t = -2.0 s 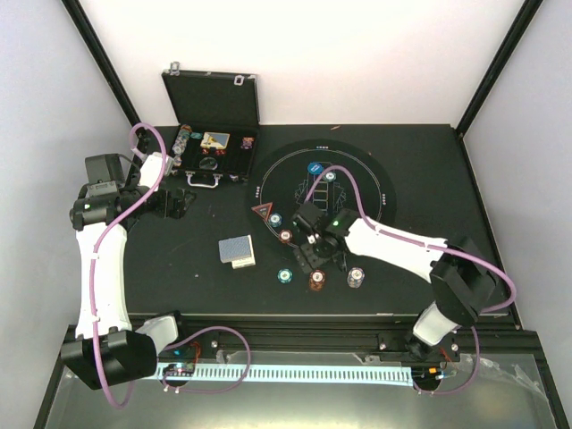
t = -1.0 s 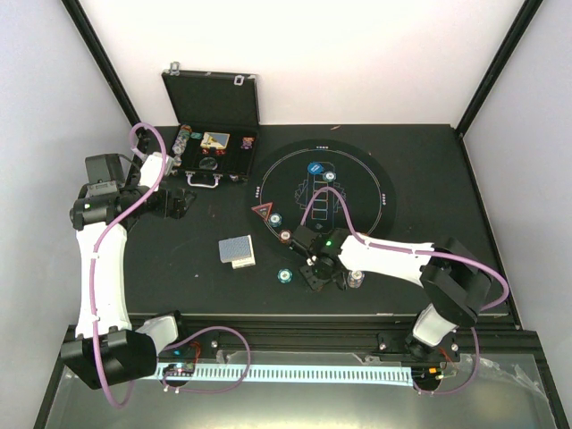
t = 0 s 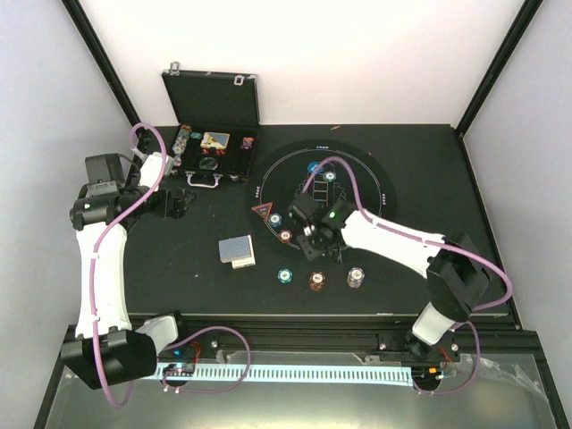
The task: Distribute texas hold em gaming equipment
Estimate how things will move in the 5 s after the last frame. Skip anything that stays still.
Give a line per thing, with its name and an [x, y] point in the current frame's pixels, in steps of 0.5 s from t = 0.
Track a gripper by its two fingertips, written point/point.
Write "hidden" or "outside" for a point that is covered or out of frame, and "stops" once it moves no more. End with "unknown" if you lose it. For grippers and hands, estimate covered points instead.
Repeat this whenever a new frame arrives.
right gripper: [309, 258]/[322, 251] [321, 176]/[334, 173] [320, 178]/[333, 174] [314, 181]/[327, 177] [309, 184]/[323, 180] [304, 206]/[321, 200] [300, 264]/[318, 254] [307, 287]/[324, 275] [311, 286]/[324, 276] [312, 284]/[324, 276] [318, 268]/[331, 261]

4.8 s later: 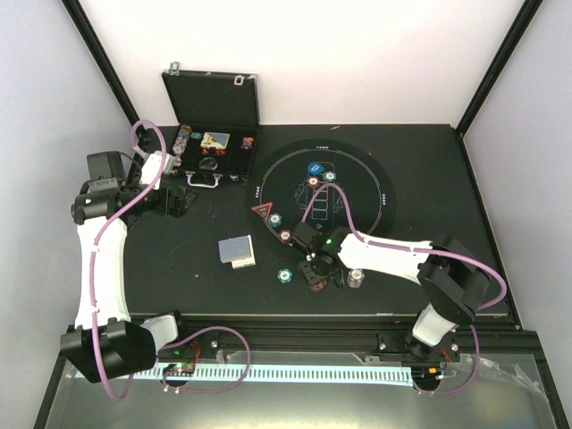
right gripper: [311, 282]/[324, 274] [333, 239]/[347, 234] [342, 223]/[357, 219] [340, 224]/[358, 221] [334, 235]/[353, 232] [339, 263]/[359, 260] [344, 273]/[363, 270] [347, 276]/[364, 273] [348, 275]/[363, 272] [345, 275]/[364, 273] [344, 281]/[366, 278]

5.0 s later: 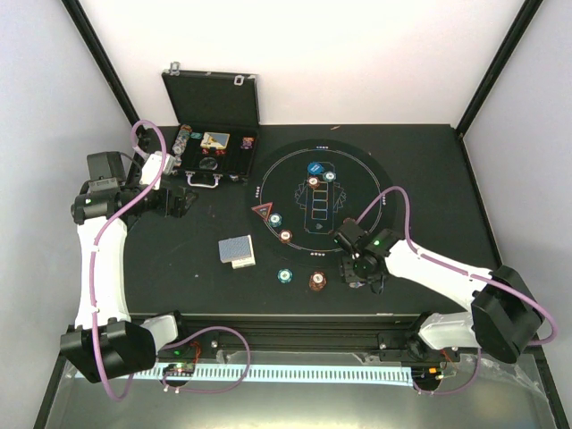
purple and white poker chips: [359, 278] hidden hidden hidden hidden hidden hidden [282, 205] stops
right gripper: [344, 282]/[366, 278] [347, 282]/[365, 277] [349, 282]/[365, 277] [349, 282]/[365, 276] [328, 249]/[342, 244] [283, 215]/[296, 208] [276, 209]/[289, 201] [274, 210]/[291, 200] [298, 216]/[317, 208] [338, 267]/[358, 263] [345, 277]/[364, 273]

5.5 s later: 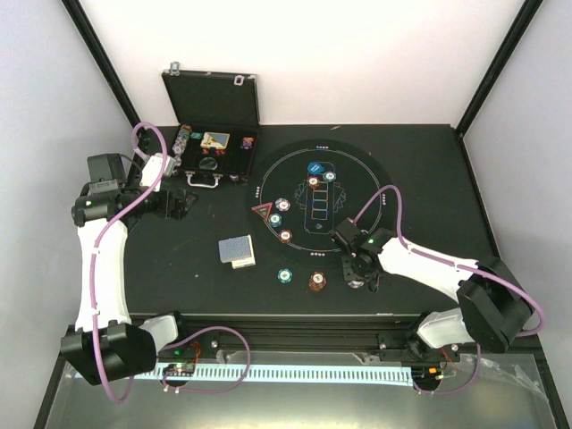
right gripper: [348, 280]/[365, 276] [342, 283]/[363, 279] [340, 285]/[362, 281] [343, 286]/[363, 281] [347, 285]/[362, 279] [347, 285]/[362, 279] [346, 283]/[361, 277] [342, 274]/[358, 269] [335, 214]/[350, 210] [332, 172]/[346, 169] [336, 172]/[351, 169]

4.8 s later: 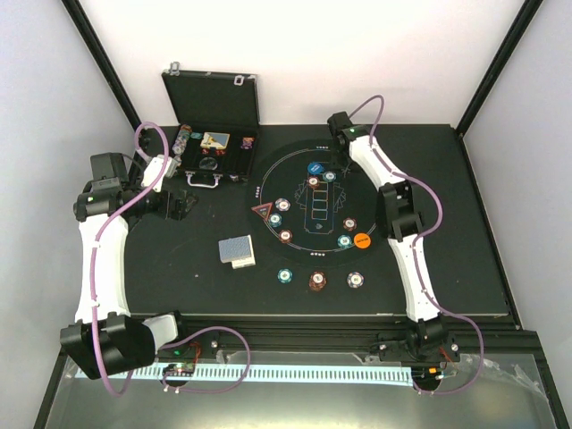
purple and white poker chips: [355, 280] [355, 280] [355, 280] [355, 280] hidden hidden hidden hidden hidden hidden [367, 219]
right gripper: [336, 172]/[350, 169] [335, 172]/[352, 170] [340, 172]/[359, 169] [340, 270]/[361, 268] [343, 286]/[364, 283] [347, 284]/[363, 279] [348, 284]/[363, 279] [348, 282]/[363, 277] [349, 272]/[364, 268] [361, 232]/[375, 231] [360, 219]/[375, 219]

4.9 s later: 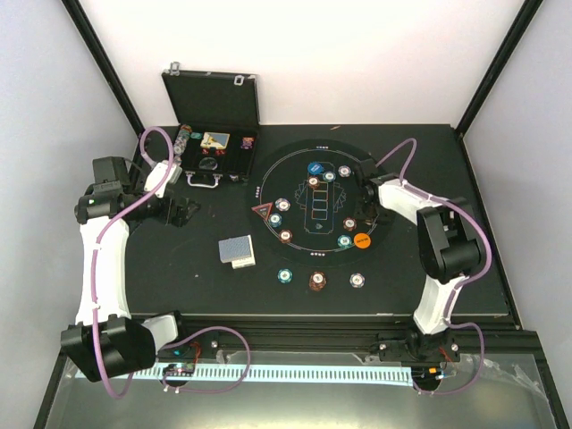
left gripper: [187, 223]/[201, 206] [191, 237]/[209, 221] [202, 261]/[222, 251] [208, 271]/[227, 260] [209, 269]/[225, 251] [210, 267]/[223, 245] [213, 266]/[223, 243] [215, 265]/[224, 242] [219, 266]/[225, 241] [223, 267]/[227, 240] [226, 267]/[227, 240]
right gripper: [360, 219]/[374, 219] [355, 214]/[374, 214] [338, 248]/[354, 247] [328, 275]/[339, 274] [327, 277]/[337, 277] stops

